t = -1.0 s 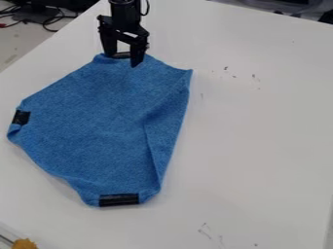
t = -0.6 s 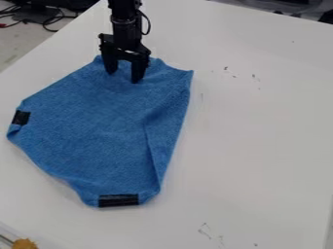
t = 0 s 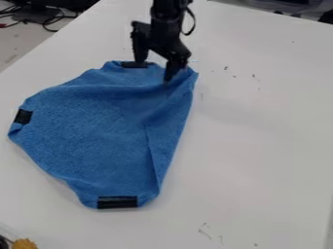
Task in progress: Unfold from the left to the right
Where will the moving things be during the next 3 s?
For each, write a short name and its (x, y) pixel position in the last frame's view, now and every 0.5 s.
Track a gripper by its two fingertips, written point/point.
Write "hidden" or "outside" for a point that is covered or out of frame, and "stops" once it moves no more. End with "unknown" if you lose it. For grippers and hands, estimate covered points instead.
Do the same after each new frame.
blue cloth: (103, 135) (103, 135) (103, 135) (105, 135) (108, 135) (112, 135) (119, 134)
black gripper: (139, 63)/(166, 82) (155, 74)/(189, 88) (154, 96)/(189, 104) (164, 104)/(191, 109) (181, 105)/(197, 108) (197, 106)/(206, 109) (208, 108)/(228, 114)

